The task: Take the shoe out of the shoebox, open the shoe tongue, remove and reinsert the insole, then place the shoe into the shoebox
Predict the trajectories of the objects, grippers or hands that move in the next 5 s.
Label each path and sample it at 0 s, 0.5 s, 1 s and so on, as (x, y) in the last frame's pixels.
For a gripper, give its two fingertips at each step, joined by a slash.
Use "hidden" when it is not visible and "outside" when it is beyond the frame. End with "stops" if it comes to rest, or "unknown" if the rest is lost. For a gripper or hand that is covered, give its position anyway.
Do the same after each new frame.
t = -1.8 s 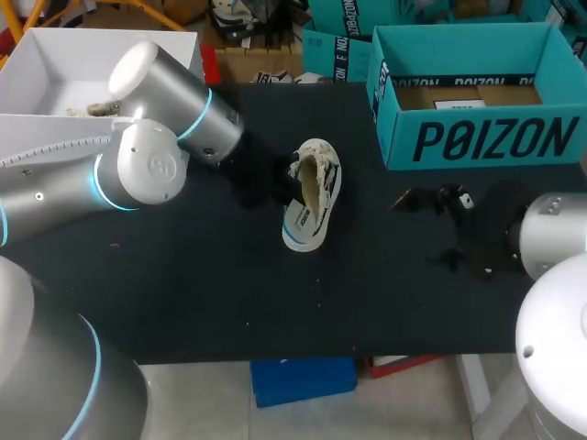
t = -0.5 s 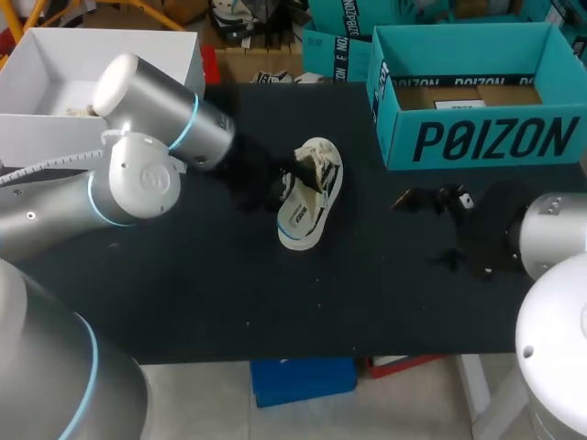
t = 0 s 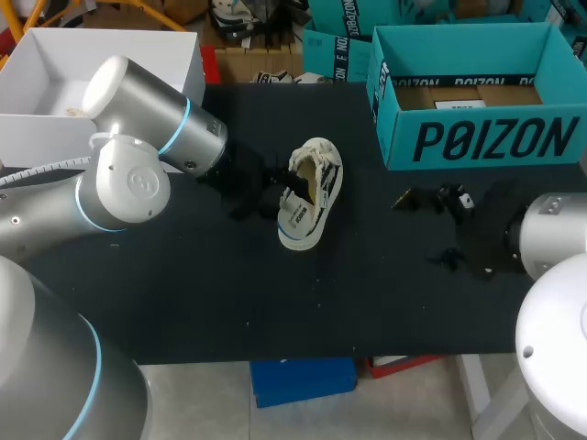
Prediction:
white insole with blue underside: (304, 201) (305, 199) (306, 197) (308, 192) (310, 187) stops
robot's left gripper: (316, 197)/(291, 212) (302, 205)/(299, 207) (302, 205)/(299, 206) (306, 198)/(303, 200) (308, 191)/(305, 193) (319, 180)/(303, 191) (322, 186)/(290, 205) (309, 196)/(298, 202) (307, 202)/(305, 203) (310, 193)/(308, 194) (312, 200)/(304, 203)

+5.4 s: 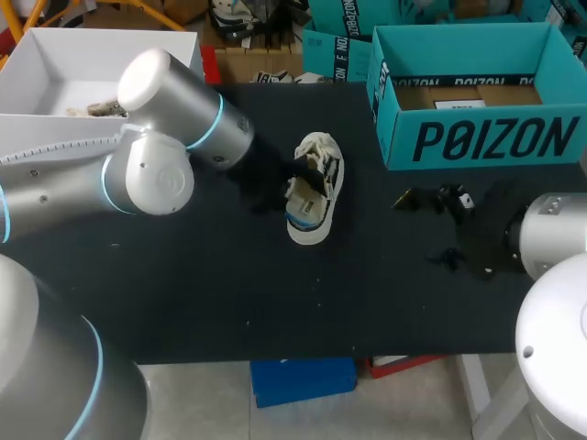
white insole with blue underside: (309, 189) (313, 189) (317, 190) (318, 198) (318, 207) (318, 207) (318, 207) (318, 207) (319, 206) (319, 209) (318, 213)
robot's left gripper: (326, 190)/(297, 204) (321, 195)/(310, 200) (322, 190)/(319, 191) (327, 213)/(324, 215) (333, 204)/(312, 218) (322, 193)/(301, 208) (316, 188)/(301, 200) (316, 194)/(311, 197) (320, 189)/(319, 190) (314, 202)/(313, 203) (315, 196)/(314, 197)

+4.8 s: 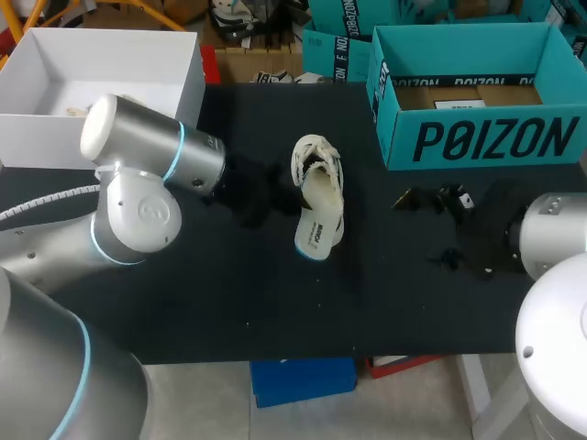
white insole with blue underside: (318, 214) (319, 212) (319, 209) (319, 201) (320, 190) (319, 191) (319, 190) (319, 190) (319, 187) (320, 183) (320, 180)
robot's left gripper: (314, 202)/(313, 203) (313, 195)/(312, 196) (316, 198)/(315, 199) (317, 190)/(316, 191) (320, 173)/(319, 174) (330, 170)/(317, 180) (335, 176)/(318, 189) (324, 191)/(321, 193) (319, 191)/(317, 193) (319, 185)/(316, 187) (320, 178)/(318, 180)

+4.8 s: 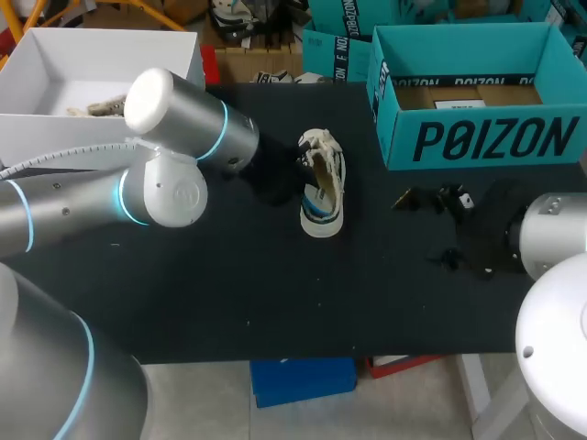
black and cream canvas shoe: (322, 183) (322, 182) (321, 184) (322, 185) (323, 185) (324, 190) (327, 196) stops
white insole with blue underside: (320, 181) (321, 179) (320, 181) (322, 180) (323, 179) (325, 183) (329, 192) stops
robot's left gripper: (319, 180)/(317, 181) (323, 178)/(321, 181) (333, 164)/(309, 186) (329, 180)/(311, 196) (326, 187)/(323, 189) (330, 192)/(327, 194) (336, 207)/(332, 209) (335, 209)/(332, 211) (336, 197)/(333, 199) (345, 201)/(342, 202) (354, 192)/(339, 203)

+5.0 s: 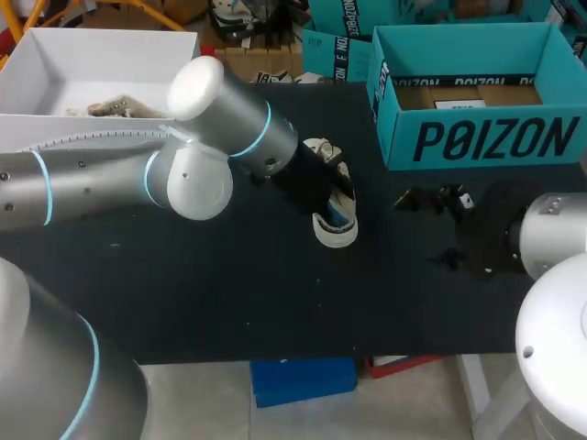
robot's left gripper: (354, 192)/(339, 203) (356, 165)/(322, 191) (340, 180)/(321, 189) (326, 202)/(326, 202) (328, 209)/(328, 209) (331, 222)/(331, 222) (341, 209)/(335, 210) (335, 189)/(295, 192) (332, 187)/(288, 191) (332, 185)/(289, 190) (322, 188)/(291, 191)

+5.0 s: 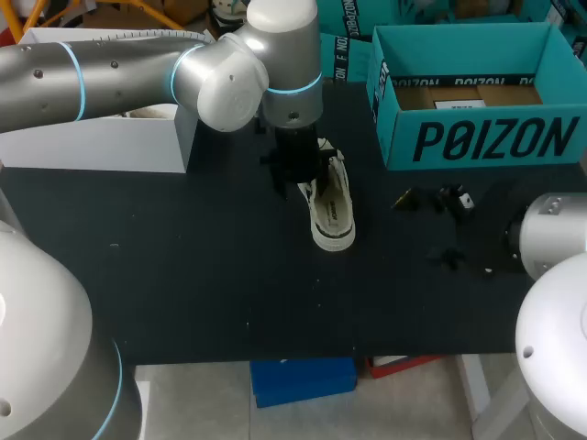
black and cream canvas shoe: (327, 194) (327, 194) (323, 191) (319, 167) (317, 145) hidden hidden hidden hidden (64, 12) (81, 39)
white insole with blue underside: (328, 196) (328, 196) (326, 194) (323, 170) (321, 148) hidden hidden hidden hidden hidden hidden
robot's left gripper: (322, 188)/(291, 191) (316, 188)/(300, 190) (313, 188)/(311, 189) (312, 160)/(310, 160) (289, 105)/(288, 105) (266, 26)/(265, 27) outside outside outside (54, 10)/(53, 11) (74, 41)/(73, 42)

